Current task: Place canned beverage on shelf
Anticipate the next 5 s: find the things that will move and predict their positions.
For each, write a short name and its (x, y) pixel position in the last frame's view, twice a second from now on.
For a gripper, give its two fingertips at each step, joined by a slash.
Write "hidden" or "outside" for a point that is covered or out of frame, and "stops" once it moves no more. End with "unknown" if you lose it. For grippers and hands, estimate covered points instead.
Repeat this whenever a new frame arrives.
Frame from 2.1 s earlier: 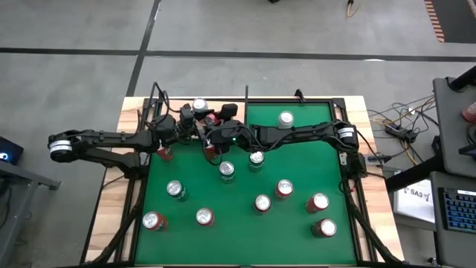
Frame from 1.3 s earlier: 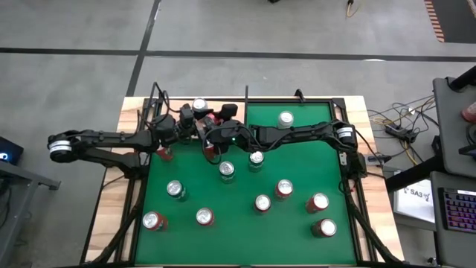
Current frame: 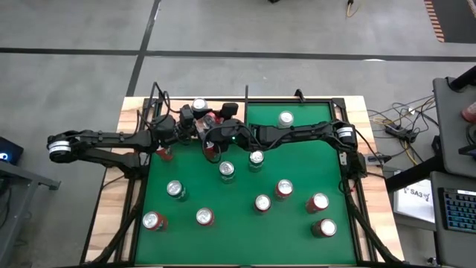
robot's left gripper: (213, 112)/(221, 126) (213, 112)/(220, 123) (213, 113)/(220, 123) (213, 113)/(220, 123) (213, 113)/(220, 123) (212, 112)/(219, 122) (213, 113)/(219, 123) (210, 109)/(218, 122) (200, 107)/(208, 122) (201, 116)/(206, 133) (207, 118)/(213, 135)

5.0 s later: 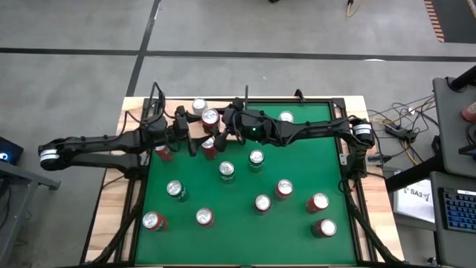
red soda can: (211, 121) (212, 120) (212, 120) (211, 120) (211, 121) (211, 121) (211, 122) (211, 122) (211, 121) (208, 120) (198, 122)
robot's left gripper: (207, 118)/(213, 135) (211, 118)/(216, 130) (210, 117)/(215, 130) (210, 117)/(215, 131) (210, 114)/(217, 130) (214, 116)/(219, 130) (213, 116)/(218, 129) (214, 116)/(219, 129) (214, 116)/(219, 129) (208, 115)/(214, 127) (198, 114)/(204, 127)
robot's right gripper: (204, 122)/(212, 109) (205, 123)/(212, 109) (205, 123)/(212, 109) (205, 124)/(212, 110) (205, 123)/(211, 109) (204, 123)/(211, 109) (205, 124)/(212, 110) (205, 125)/(212, 111) (205, 126)/(214, 108) (210, 121)/(219, 103) (205, 127)/(211, 106)

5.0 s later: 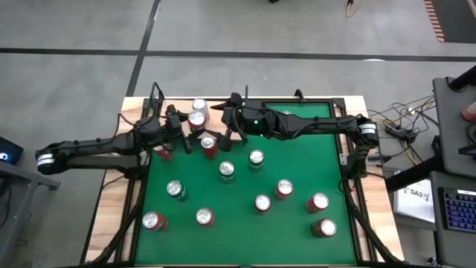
red soda can: (198, 122) (190, 120) (185, 118) (185, 119) (184, 120) (184, 121) (184, 122) (184, 121) (183, 123) (181, 126) (180, 125)
robot's left gripper: (198, 114)/(204, 127) (186, 112)/(194, 123) (179, 116)/(189, 124) (180, 119)/(191, 126) (181, 120)/(192, 127) (180, 120)/(191, 127) (181, 122)/(192, 129) (180, 122)/(191, 127) (180, 121)/(191, 127) (179, 121)/(192, 128) (178, 118)/(192, 124)

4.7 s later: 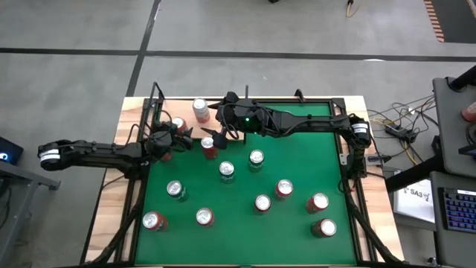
robot's left gripper: (179, 121)/(192, 127) (177, 116)/(191, 122) (174, 112)/(189, 117) (175, 110)/(189, 115) (187, 112)/(198, 122) (175, 136)/(177, 139) (182, 138)/(182, 138) (177, 129)/(177, 129) (179, 117)/(179, 117) (176, 113)/(176, 113) (171, 117)/(171, 117)
robot's right gripper: (202, 127)/(208, 107) (202, 127)/(208, 107) (202, 128)/(208, 108) (201, 127)/(208, 107) (207, 126)/(212, 105) (247, 128)/(251, 112) (268, 120)/(268, 120) (269, 115)/(269, 115) stops

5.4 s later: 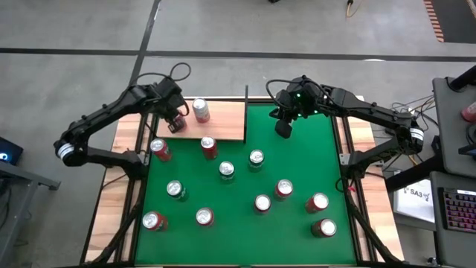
robot's left gripper: (176, 114)/(176, 114) (171, 118)/(171, 118) (169, 116)/(169, 116) (173, 118)/(173, 118) (170, 119)/(170, 119) (168, 121)/(168, 121) (164, 114)/(164, 114) (164, 118)/(164, 118) (164, 120)/(164, 120) stops

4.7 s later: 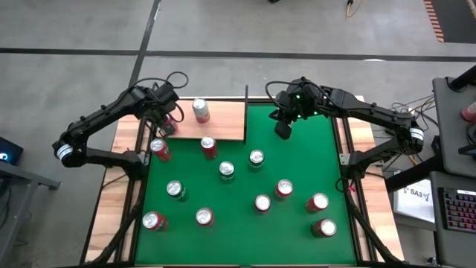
robot's left gripper: (161, 120)/(161, 120) (161, 120)/(161, 120) (171, 110)/(171, 110) (166, 110)/(166, 110) (163, 110)/(163, 110) (172, 124)/(172, 124) (169, 126)/(169, 126) (167, 121)/(167, 121) (176, 121)/(176, 121) (193, 124)/(193, 124) (207, 137)/(207, 137)
robot's right gripper: (269, 117)/(269, 117) (269, 117)/(269, 117) (269, 117)/(269, 117) (269, 117)/(269, 117) (269, 117)/(269, 117) (269, 117)/(269, 117) (269, 117)/(269, 117) (269, 117)/(269, 117) (268, 117)/(268, 117) (258, 127)/(258, 127) (248, 145)/(248, 145)

